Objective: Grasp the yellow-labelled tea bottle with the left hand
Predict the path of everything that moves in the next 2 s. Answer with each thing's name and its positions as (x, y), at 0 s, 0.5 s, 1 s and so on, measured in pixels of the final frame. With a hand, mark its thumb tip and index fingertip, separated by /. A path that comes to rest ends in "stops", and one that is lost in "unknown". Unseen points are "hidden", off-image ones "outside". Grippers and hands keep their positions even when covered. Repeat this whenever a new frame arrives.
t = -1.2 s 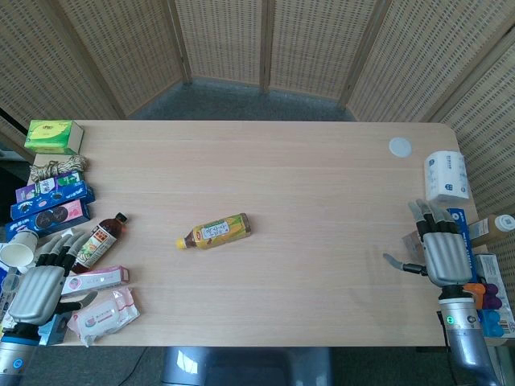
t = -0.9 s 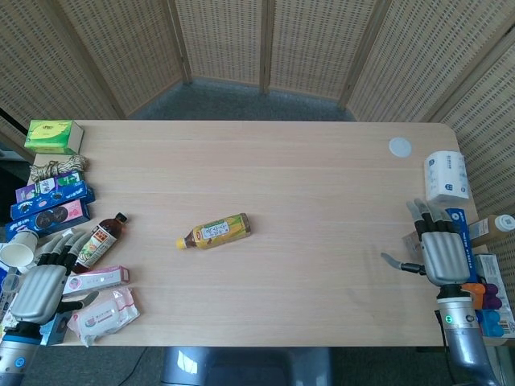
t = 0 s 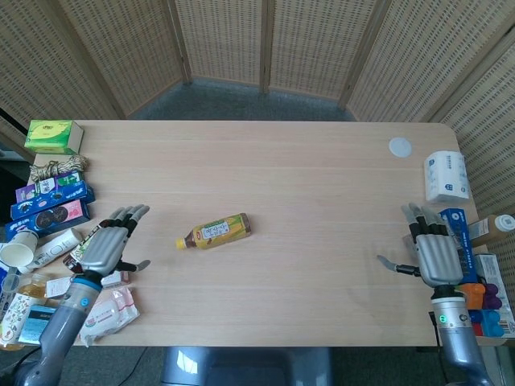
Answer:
yellow-labelled tea bottle: (216, 232) (216, 232) (218, 232) (213, 224) (204, 213)
left robot hand: (150, 261)/(149, 207) (199, 250)/(200, 203) (226, 245)/(225, 209) (224, 232)/(222, 206) (216, 221)/(211, 195)
right robot hand: (377, 256)/(402, 206) (381, 260)/(406, 211) (389, 264)/(415, 216) (389, 264)/(416, 217) (385, 263)/(411, 216)

